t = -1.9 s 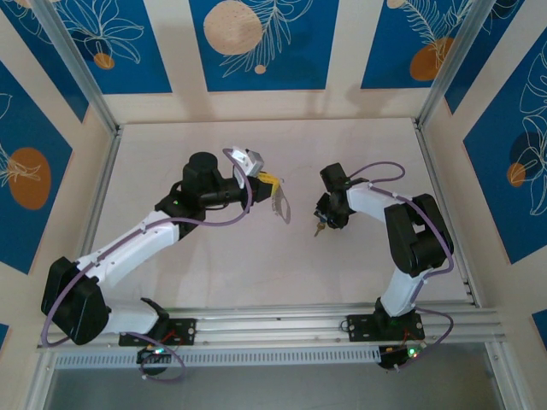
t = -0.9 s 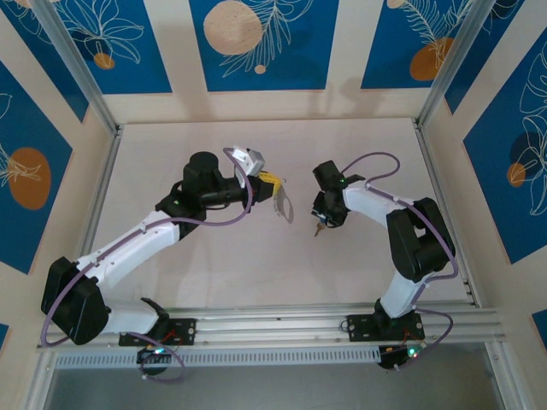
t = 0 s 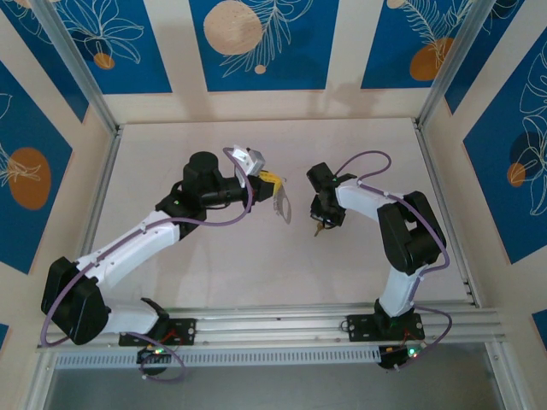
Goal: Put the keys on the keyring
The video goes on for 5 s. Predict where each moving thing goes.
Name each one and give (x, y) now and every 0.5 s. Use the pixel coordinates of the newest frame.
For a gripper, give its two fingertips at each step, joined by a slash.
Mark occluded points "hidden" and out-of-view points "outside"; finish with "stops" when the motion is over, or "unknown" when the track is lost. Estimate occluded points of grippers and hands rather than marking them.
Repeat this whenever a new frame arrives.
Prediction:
key with blue tag: (320, 224) (320, 224) (319, 224) (319, 224) (319, 224) (319, 220) (317, 200) (318, 180) (317, 179) (302, 182) (296, 183)
robot's left gripper: (281, 182)/(281, 182) (281, 182)/(281, 182) (281, 181)/(281, 181) (282, 182)/(282, 182) (282, 181)/(283, 181) (283, 181)/(283, 181) (283, 182)/(283, 182) (283, 181)/(283, 181) (288, 178)/(288, 178) (292, 176)/(292, 176) (293, 177)/(294, 177)
robot's right gripper: (322, 218)/(327, 220) (320, 218)/(327, 221) (321, 219)/(325, 220) (320, 219)/(325, 221) (320, 217)/(325, 219) (323, 219)/(324, 219) (321, 194)/(321, 194) (323, 165)/(324, 165) (323, 167)/(323, 167) (306, 173)/(306, 173) (297, 171)/(298, 170)

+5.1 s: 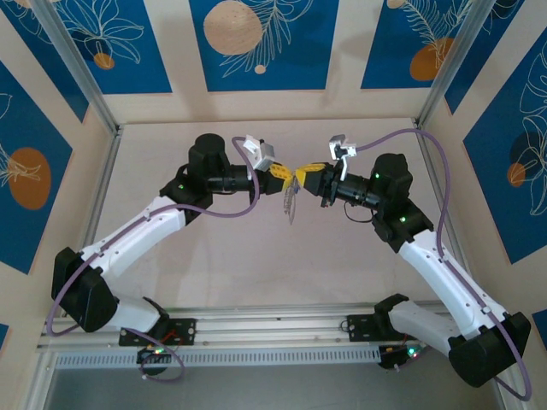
metal keyring plate with rings: (291, 200) (292, 198) (292, 198) (296, 197) (299, 194) (296, 193) (291, 192) (292, 187) (294, 184) (293, 182) (294, 178)
key with blue tag: (296, 184) (295, 184) (297, 183) (302, 183) (302, 182) (300, 181) (298, 179) (294, 176) (296, 175) (296, 171) (298, 167)
robot's left gripper: (294, 178)/(294, 178) (294, 179)/(294, 180) (294, 179)/(294, 179) (294, 177)/(294, 177) (296, 171)/(296, 171) (298, 170)/(298, 170) (293, 167)/(293, 167) (291, 161)/(291, 162) (291, 160)/(291, 160) (291, 155)/(291, 155) (293, 152)/(293, 152)
robot's right gripper: (297, 171)/(297, 171) (297, 171)/(297, 170) (301, 168)/(301, 168) (305, 168)/(305, 168) (310, 174)/(320, 169) (319, 175)/(328, 171) (308, 169)/(314, 165) (298, 171)/(299, 170) (310, 171)/(316, 167) (305, 153)/(309, 150) (301, 151)/(304, 147)

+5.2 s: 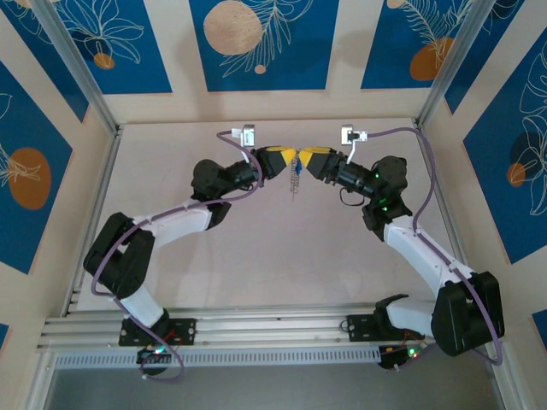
metal keyring plate with rings: (295, 176) (295, 174) (295, 176) (295, 176) (294, 177) (293, 181) (286, 191) (285, 191) (279, 194) (284, 193) (284, 191)
key with blue tag: (298, 166) (297, 166) (298, 166) (298, 166) (298, 167) (297, 172) (290, 181) stops
robot's left gripper: (293, 150)/(293, 150) (293, 149)/(293, 149) (293, 149)/(293, 149) (293, 150)/(293, 150) (274, 137)/(276, 143) (272, 146)/(276, 158) (276, 161)/(278, 170) (279, 162)/(280, 169) (280, 159)/(281, 166) (282, 162)/(282, 166) (283, 164)/(283, 164)
robot's right gripper: (300, 153)/(303, 150) (299, 153)/(301, 151) (299, 152)/(301, 150) (299, 151)/(299, 151) (300, 153)/(300, 153) (295, 158)/(296, 158) (289, 171)/(289, 171) stops

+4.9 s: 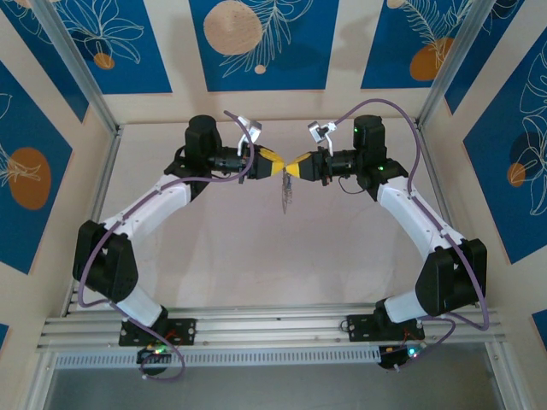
key with blue tag: (288, 180) (288, 179) (288, 178) (290, 177) (292, 175) (294, 172) (293, 169) (291, 171) stops
robot's left gripper: (283, 163)/(283, 165) (284, 163)/(284, 163) (285, 164)/(285, 165) (286, 162)/(286, 162) (288, 156)/(288, 156) (291, 159)/(291, 159) stops
robot's right gripper: (287, 169)/(287, 169) (286, 167)/(287, 166) (286, 166)/(286, 166) (304, 169)/(306, 163) (299, 177)/(305, 172) (293, 173)/(302, 167) (295, 169)/(298, 167) (294, 174)/(294, 173) (286, 182)/(286, 182) (303, 184)/(310, 177) (300, 176)/(309, 169)

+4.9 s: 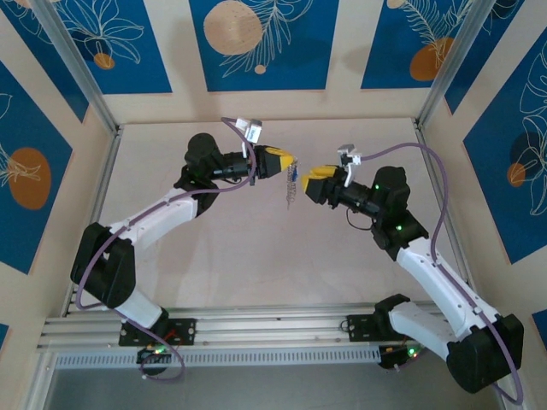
metal keyring plate with rings: (291, 184) (293, 184) (291, 184) (285, 185) (283, 182) (283, 178) (282, 170) (290, 169) (293, 168) (288, 168) (288, 172)
key with blue tag: (294, 173) (295, 173) (296, 175) (294, 176) (293, 172) (293, 170) (291, 163) stops
robot's left gripper: (293, 159)/(293, 159) (294, 160)/(294, 160) (294, 159)/(294, 159) (294, 159)/(294, 159) (294, 159)/(294, 159) (294, 155)/(294, 155) (288, 140)/(288, 140) stops
robot's right gripper: (302, 177)/(311, 170) (298, 170)/(307, 163) (298, 167)/(300, 165) (296, 169)/(297, 168) (289, 173)/(290, 172) (315, 165)/(322, 159) (307, 147)/(312, 143) (293, 143)/(296, 138) (291, 143)/(293, 141) stops

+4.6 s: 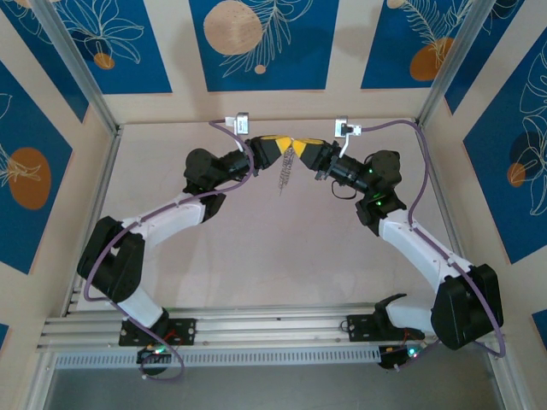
metal keyring plate with rings: (286, 168) (288, 173) (292, 175) (295, 176) (286, 179) (281, 182) (284, 180) (282, 179) (288, 177) (287, 178) (288, 173)
key with blue tag: (291, 156) (290, 161) (292, 163) (295, 163) (293, 168) (288, 169) (287, 168) (287, 168) (288, 166) (288, 165) (289, 161)
robot's left gripper: (290, 140)/(290, 140) (290, 140)/(290, 141) (272, 140)/(276, 147) (269, 140)/(273, 151) (276, 140)/(278, 152) (279, 145)/(280, 153) (279, 142)/(280, 150) (280, 139)/(282, 148) (286, 147)/(287, 151) (290, 152)/(290, 153) (292, 149)/(292, 149)
robot's right gripper: (294, 142)/(294, 142) (294, 143)/(294, 143) (296, 147)/(296, 146) (297, 145)/(296, 145) (292, 153)/(292, 152) (288, 155)/(288, 155) (289, 153)/(289, 153) (290, 152)/(290, 151) (290, 151)/(290, 150) (291, 149)/(291, 149) (300, 152)/(301, 147)

